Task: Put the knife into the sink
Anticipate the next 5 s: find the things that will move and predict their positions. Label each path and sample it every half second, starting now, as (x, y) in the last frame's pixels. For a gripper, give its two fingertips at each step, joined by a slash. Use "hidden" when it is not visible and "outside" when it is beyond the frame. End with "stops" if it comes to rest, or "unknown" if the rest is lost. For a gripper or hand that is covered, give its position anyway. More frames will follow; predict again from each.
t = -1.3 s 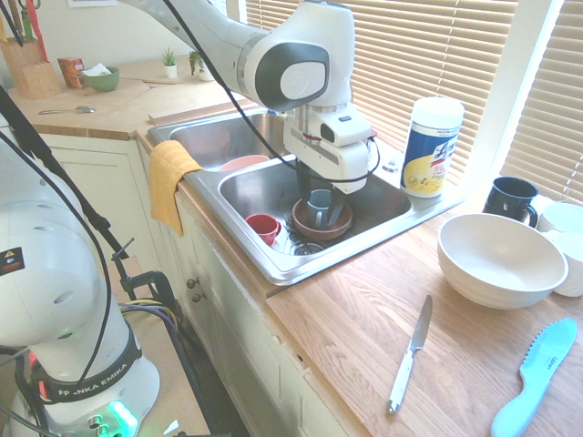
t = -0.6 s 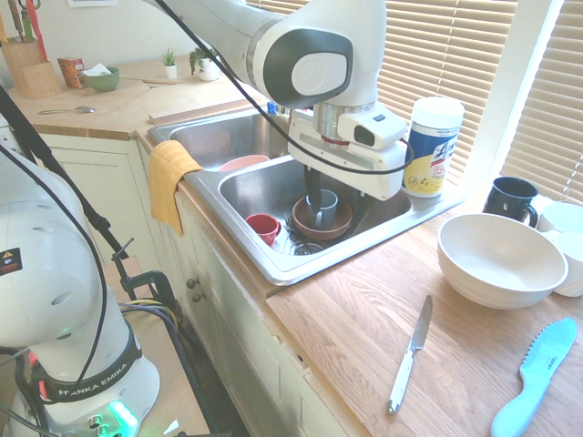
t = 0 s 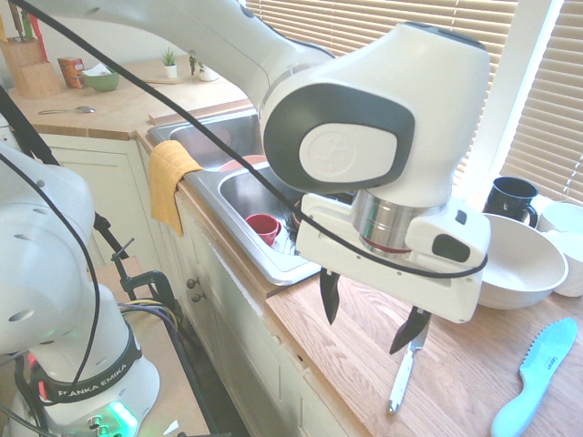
white-handled table knife: (412, 352) (412, 352) (412, 352) (412, 352) (411, 350) (394, 323) (362, 269) (330, 215) (324, 206) (323, 225) (322, 246)
gripper: (391, 339)/(335, 312) (415, 393)/(357, 364) (429, 402)/(372, 372) (422, 394)/(377, 370) (411, 386)/(387, 373) (399, 379)/(395, 376) (354, 298)/(350, 296) (311, 225)/(309, 224) (306, 217)/(305, 216) (308, 239)/(307, 238) (309, 255)/(307, 254)

